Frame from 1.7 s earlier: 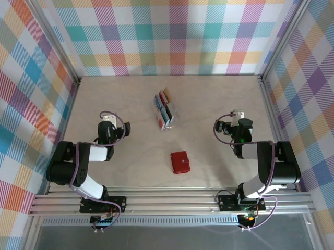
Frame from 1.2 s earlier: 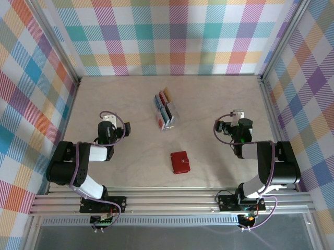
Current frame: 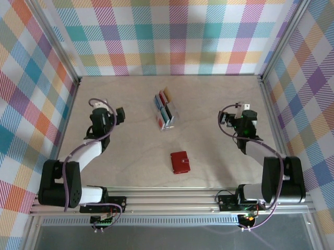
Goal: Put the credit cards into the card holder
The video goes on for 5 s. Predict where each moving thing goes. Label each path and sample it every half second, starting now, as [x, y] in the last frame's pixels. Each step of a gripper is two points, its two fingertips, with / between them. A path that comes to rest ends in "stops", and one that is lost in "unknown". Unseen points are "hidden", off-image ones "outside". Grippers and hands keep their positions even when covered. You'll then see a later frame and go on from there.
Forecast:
red card holder: [180, 162] [180, 162] [179, 161] [178, 160] [176, 158] [175, 157] [173, 157] [173, 155] [174, 153] stops
robot's left gripper: [100, 113]/[118, 109] [102, 113]/[118, 104] [140, 123]/[149, 121] [165, 154]/[171, 155] [168, 155]/[171, 156] [166, 147]/[167, 147] [166, 149]/[166, 149] [169, 148]/[169, 148] stops
robot's right gripper: [223, 112]/[240, 113] [226, 104]/[241, 111] [213, 115]/[226, 122] [193, 158]/[199, 158] [184, 161]/[187, 160] [179, 154]/[184, 153] [175, 151]/[178, 150] [173, 153]/[178, 151] [171, 152]/[177, 150] [173, 150]/[179, 148] [176, 147]/[176, 147]

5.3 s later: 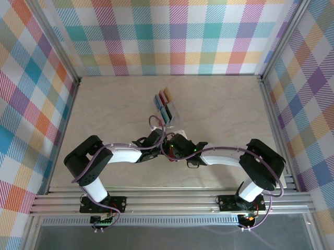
red card holder: [175, 150] [176, 149] [176, 149] [176, 149] [176, 149] [175, 149] [177, 148] [178, 147] [180, 146] [181, 147] [180, 149]
robot's left gripper: [167, 145]/[167, 145] [167, 146]/[167, 146] [167, 146]/[167, 146] [167, 146]/[167, 146] [167, 146]/[167, 146] [167, 146]/[167, 146] [169, 148]/[170, 148] [163, 154]/[164, 154] [160, 156]/[161, 156] [159, 151]/[161, 151] [171, 144]/[171, 144]
robot's right gripper: [178, 148]/[178, 148] [191, 147]/[199, 146] [178, 146]/[178, 146] [175, 144]/[180, 144] [174, 146]/[179, 145] [174, 144]/[177, 144] [179, 146]/[179, 146] [182, 145]/[183, 145] [165, 152]/[174, 148] [166, 151]/[178, 149] [174, 145]/[182, 145]

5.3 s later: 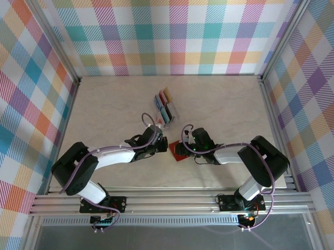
robot's left gripper: [166, 143]/[166, 143] [171, 145]/[171, 145] [173, 144]/[173, 144] [171, 144]/[171, 144] [174, 138]/[174, 138] [179, 147]/[180, 147] [170, 152]/[171, 152] stops
robot's right gripper: [175, 149]/[179, 149] [175, 152]/[177, 152] [176, 149]/[182, 149] [186, 146]/[193, 146] [186, 146]/[191, 146] [185, 144]/[190, 144] [185, 148]/[192, 148] [185, 141]/[193, 141] [186, 142]/[194, 141] [186, 140]/[193, 139] [188, 141]/[188, 141]

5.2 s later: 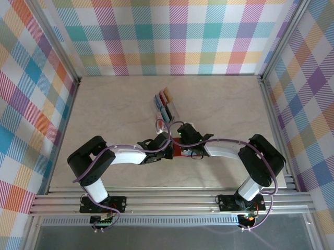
red card holder: [183, 147] [184, 148] [184, 148] [184, 148] [184, 148] [184, 148] [181, 149] [177, 149] [174, 148] [172, 149] [171, 151]
robot's left gripper: [170, 150]/[170, 150] [170, 149]/[170, 149] [170, 149]/[170, 149] [170, 149]/[170, 149] [170, 149]/[170, 149] [170, 149]/[170, 149] [170, 149]/[170, 149] [160, 154]/[163, 154] [151, 148]/[156, 148] [161, 143]/[164, 143] [157, 139]/[159, 138]
robot's right gripper: [183, 142]/[186, 141] [175, 147]/[183, 146] [175, 157]/[184, 155] [182, 156]/[193, 155] [184, 156]/[196, 154] [181, 154]/[192, 152] [174, 151]/[184, 149] [164, 154]/[176, 150] [159, 154]/[169, 150] [160, 155]/[170, 151] [158, 159]/[169, 153]

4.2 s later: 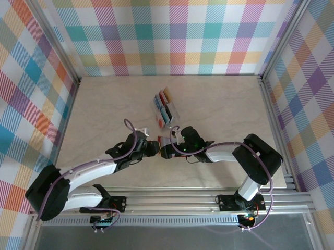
robot's left gripper: [154, 147]/[159, 146] [155, 141]/[158, 140] [160, 145]/[162, 145] [159, 148]/[162, 147] [158, 150]/[160, 149] stops
robot's right gripper: [160, 152]/[171, 149] [159, 158]/[169, 153] [158, 159]/[169, 153] [158, 160]/[170, 154] [159, 145]/[173, 139] [164, 96]/[177, 93] [160, 94]/[172, 92] [160, 96]/[172, 94] [160, 98]/[169, 96] [160, 99]/[168, 98] [161, 98]/[166, 97]

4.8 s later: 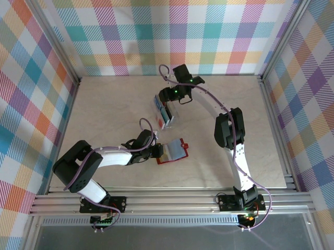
robot's left gripper: [161, 150]/[162, 150] [161, 150]/[162, 150] [161, 150]/[162, 150] [161, 150]/[162, 150] [161, 150]/[162, 150] [159, 144]/[163, 144] [149, 125]/[152, 123] [151, 113]/[154, 111] [155, 113]/[157, 111] stops

